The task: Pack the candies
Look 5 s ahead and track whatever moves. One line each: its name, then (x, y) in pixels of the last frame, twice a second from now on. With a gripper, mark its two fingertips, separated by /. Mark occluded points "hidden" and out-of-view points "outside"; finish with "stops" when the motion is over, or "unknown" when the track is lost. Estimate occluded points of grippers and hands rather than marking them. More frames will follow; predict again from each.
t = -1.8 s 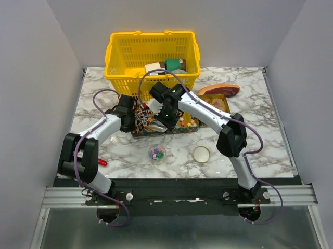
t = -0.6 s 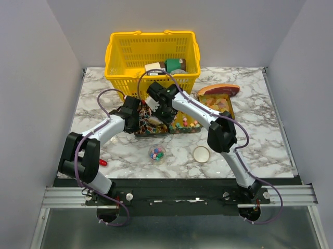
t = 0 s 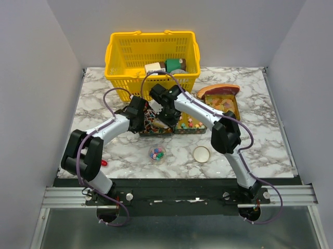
metal scoop: (162, 123) (165, 121) (169, 118) (176, 117) (174, 121) (176, 119) (178, 117) (177, 118) (176, 121) (176, 124) (176, 125)
robot's left gripper: (140, 129)/(140, 129) (143, 130)/(144, 130) (138, 121)/(151, 120) (143, 113)/(157, 112) (162, 118)/(168, 118) (169, 118)/(169, 118) (170, 114)/(170, 114) (169, 117)/(169, 117) (168, 119)/(168, 119) (167, 122)/(167, 122) (168, 122)/(168, 122)
robot's right gripper: (173, 129)/(173, 129) (178, 129)/(179, 129) (177, 124)/(178, 123) (188, 127)/(188, 126) (181, 130)/(181, 129) (185, 128)/(189, 120) (191, 125)/(199, 114) (189, 122)/(198, 109) (184, 131)/(190, 118) (186, 130)/(187, 129) (186, 130)/(187, 127)

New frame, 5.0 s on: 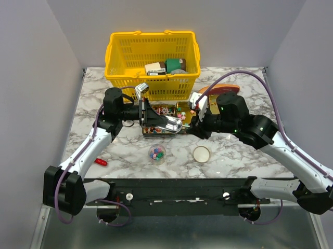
metal scoop: (176, 125) (176, 126) (174, 122) (170, 119) (168, 121) (165, 122) (162, 119) (159, 116) (157, 114) (160, 115) (161, 112)
robot's left gripper: (168, 122)/(168, 122) (169, 124)/(169, 124) (154, 113)/(158, 105) (132, 114)/(141, 109) (137, 127)/(144, 124) (142, 127)/(143, 126) (143, 126)/(143, 126) (143, 126)/(143, 126) (143, 125)/(144, 125) (143, 125)/(145, 125) (137, 121)/(147, 119)
robot's right gripper: (186, 131)/(188, 127) (188, 131)/(188, 130) (184, 126)/(185, 126) (177, 121)/(178, 120) (176, 125)/(176, 125) (173, 126)/(173, 125) (169, 124)/(169, 123) (165, 121)/(165, 121) (163, 120)/(163, 119) (168, 123)/(169, 123) (170, 119)/(170, 118)

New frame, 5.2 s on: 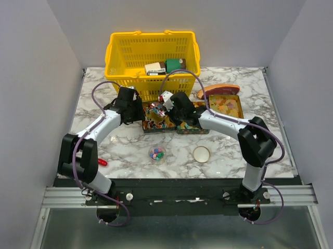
metal scoop: (162, 110) (165, 105) (166, 113) (169, 145) (174, 155) (174, 155) (175, 155) (174, 129) (171, 116) (169, 120) (165, 118)
robot's left gripper: (134, 119)/(144, 117) (122, 119)/(134, 115) (121, 119)/(134, 115) (122, 120)/(135, 116) (123, 120)/(136, 116) (122, 120)/(135, 116) (122, 119)/(135, 115) (126, 120)/(139, 116) (135, 125)/(145, 122) (139, 125)/(144, 124) (143, 126)/(144, 126)
robot's right gripper: (171, 120)/(171, 119) (175, 116)/(175, 115) (177, 124)/(178, 123) (179, 155)/(180, 154) (189, 164)/(189, 163) (188, 162)/(188, 162) (189, 162)/(190, 161) (188, 138)/(189, 137) (179, 121)/(180, 120) (179, 127)/(180, 126) (174, 125)/(175, 124)

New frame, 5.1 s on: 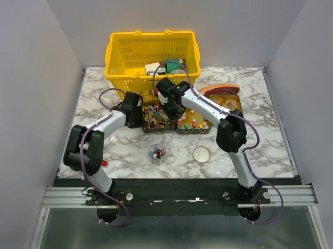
metal scoop: (164, 117) (161, 114) (158, 112) (158, 111) (160, 110) (165, 109) (165, 131) (172, 153) (172, 154) (180, 152) (209, 143)
robot's left gripper: (144, 126)/(144, 126) (144, 126)/(144, 126) (144, 125)/(144, 125) (143, 125)/(143, 125) (141, 125)/(146, 124) (133, 118)/(146, 116) (131, 117)/(144, 114) stops
robot's right gripper: (173, 124)/(174, 124) (172, 122)/(172, 121) (169, 121)/(170, 121) (169, 122)/(169, 121) (171, 121)/(172, 120) (177, 120)/(178, 120) (181, 140)/(181, 139) (187, 161)/(188, 161) (188, 162)/(188, 161) (192, 159)/(193, 158) (220, 154)/(221, 154)

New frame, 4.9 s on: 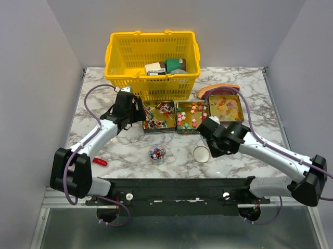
metal scoop: (209, 143) hidden (224, 146) stops
gold jar lid: (201, 154) (201, 154) (201, 154) (201, 154) hidden hidden hidden (193, 141) (190, 136) (179, 154) (173, 157)
robot's left gripper: (130, 118)/(144, 115) (128, 119)/(144, 115) (128, 123)/(144, 118) (126, 128)/(141, 123) (124, 129)/(139, 123) (123, 130)/(138, 125) (124, 133)/(139, 128) (128, 132)/(143, 128) (144, 120)/(154, 124) (163, 128)/(162, 148) (172, 143)/(166, 162)
robot's right gripper: (215, 154)/(216, 153) (224, 158)/(225, 158) (219, 154)/(225, 155) (208, 146)/(215, 145) (194, 157)/(202, 155) (187, 155)/(194, 154) (190, 155)/(190, 155) (189, 147)/(189, 147) (191, 143)/(191, 143) (184, 159)/(184, 159) (177, 161)/(177, 161)

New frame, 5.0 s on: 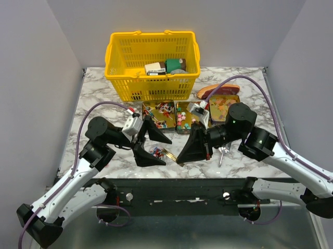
gold jar lid: (173, 157) (174, 149) (173, 138) (161, 140) (157, 147) (157, 148) stops
robot's left gripper: (172, 143)/(166, 162) (170, 156)/(170, 158) (170, 141)/(170, 141) (159, 140)/(159, 140) (155, 149)/(155, 149) (154, 150)/(155, 150) (150, 152)/(156, 151) (149, 150)/(157, 149) (147, 151)/(155, 151) (145, 153)/(152, 152) (147, 153)/(154, 153)
robot's right gripper: (177, 161)/(177, 161) (178, 160)/(177, 158) (185, 140)/(189, 136) (188, 143)/(194, 142) (182, 148)/(189, 147) (176, 151)/(183, 150) (172, 151)/(179, 150) (167, 152)/(175, 150) (165, 150)/(172, 148) (162, 150)/(169, 148) (162, 150)/(168, 148)

